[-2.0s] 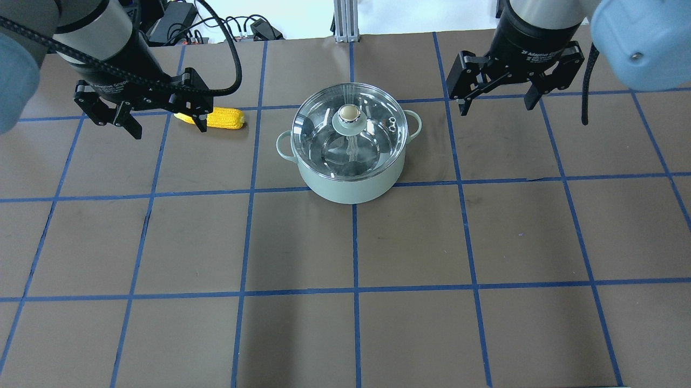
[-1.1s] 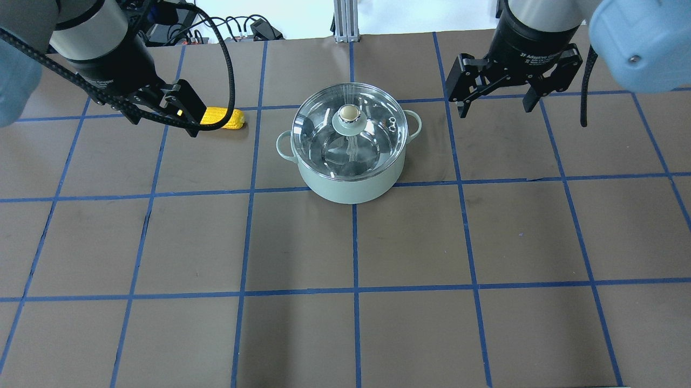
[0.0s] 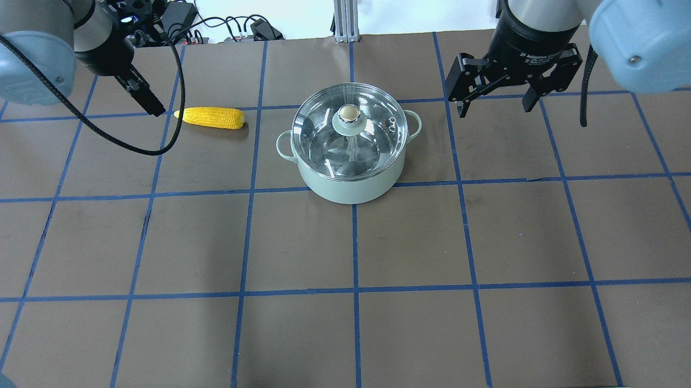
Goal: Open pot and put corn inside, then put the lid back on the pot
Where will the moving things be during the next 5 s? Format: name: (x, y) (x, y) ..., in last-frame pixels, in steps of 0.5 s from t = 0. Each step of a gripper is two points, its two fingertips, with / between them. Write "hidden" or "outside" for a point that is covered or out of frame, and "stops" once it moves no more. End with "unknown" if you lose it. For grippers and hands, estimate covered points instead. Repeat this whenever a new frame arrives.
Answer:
glass pot lid: (349, 130) (349, 130) (349, 130) (349, 130) (349, 130) (349, 130) (349, 130) (349, 130) (349, 130) (351, 129) (355, 114)
robot's left gripper: (133, 80)/(158, 111) (159, 82)/(175, 115) (183, 84)/(193, 117) (190, 93)/(197, 124) (195, 105)/(201, 134) (199, 110)/(204, 139) (196, 103)/(201, 133) (196, 98)/(199, 129) (197, 97)/(200, 128) (198, 102)/(201, 132) (192, 107)/(195, 135)
robot's right gripper: (463, 113)/(523, 108) (462, 113)/(522, 108) (462, 113)/(522, 108) (462, 113)/(521, 109) (441, 83)/(497, 79) (367, 78)/(415, 80) (323, 102)/(366, 107) (325, 114)/(367, 116) (333, 119)/(365, 121) (341, 114)/(364, 115) (344, 98)/(368, 99)

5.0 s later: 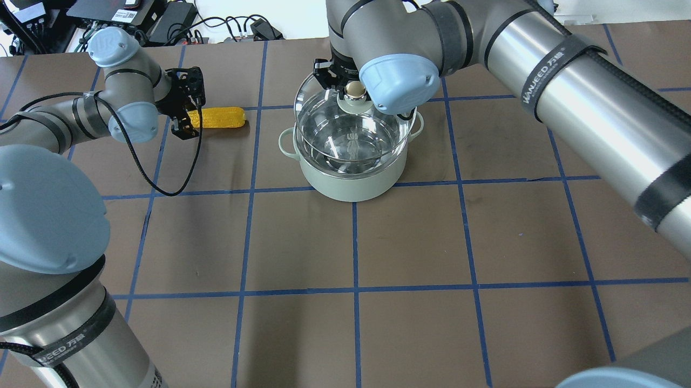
glass pot lid: (355, 113) (413, 97) (471, 105) (488, 121) (496, 124) (516, 127) (523, 130) (516, 132) stops
yellow corn cob: (212, 117) (212, 117) (212, 117) (212, 117) (211, 118) (209, 121) (211, 118) (220, 105) (252, 97) (309, 106) (340, 107)
robot's left gripper: (190, 108)/(193, 134) (175, 114)/(176, 118) (175, 110)/(175, 112) (188, 97)/(192, 120) (197, 103)/(202, 132) (202, 117)/(206, 135) (198, 118)/(200, 131) (195, 106)/(196, 120) (245, 96)/(246, 112) (300, 106)/(302, 122) (334, 107)/(337, 122)
robot's right gripper: (344, 96)/(368, 97) (397, 79)/(425, 78) (460, 82)/(491, 80) (474, 101)/(506, 99) (478, 103)/(509, 100) (503, 104)/(535, 102) (511, 107)/(544, 106) (501, 109)/(533, 108) stops

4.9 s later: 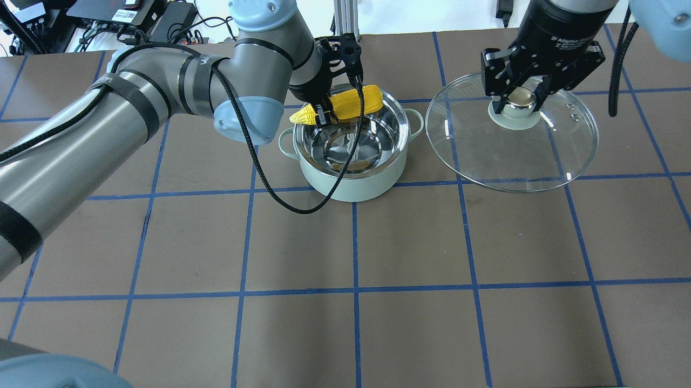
glass pot lid: (512, 133) (513, 131) (503, 122) (494, 113) (481, 105) (419, 107) (369, 114) (350, 125) stops
yellow corn cob: (338, 107) (352, 111) (351, 119) (350, 127) (350, 135) stops
robot's left gripper: (329, 106)/(332, 121) (341, 111)/(345, 125) (337, 100)/(347, 128) (328, 94)/(342, 130) (268, 85)/(289, 118) (191, 93)/(226, 114) (144, 112)/(197, 114) (136, 118)/(192, 117) stops
robot's right gripper: (498, 109)/(530, 107) (498, 109)/(531, 107) (498, 108)/(530, 106) (496, 104)/(528, 102) (469, 83)/(500, 81) (403, 79)/(431, 79) (355, 96)/(381, 98) (339, 107)/(363, 109) (338, 111)/(361, 112) (340, 119)/(363, 120) (340, 120)/(363, 120)

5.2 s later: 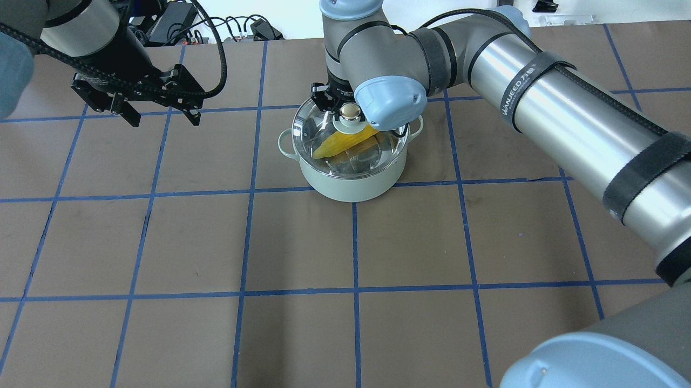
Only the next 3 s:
robot's right gripper: (340, 118)/(362, 118) (340, 116)/(363, 116) (341, 119)/(364, 119) (333, 118)/(371, 117) (336, 110)/(380, 110) (395, 99)/(445, 96) (471, 112)/(530, 109)

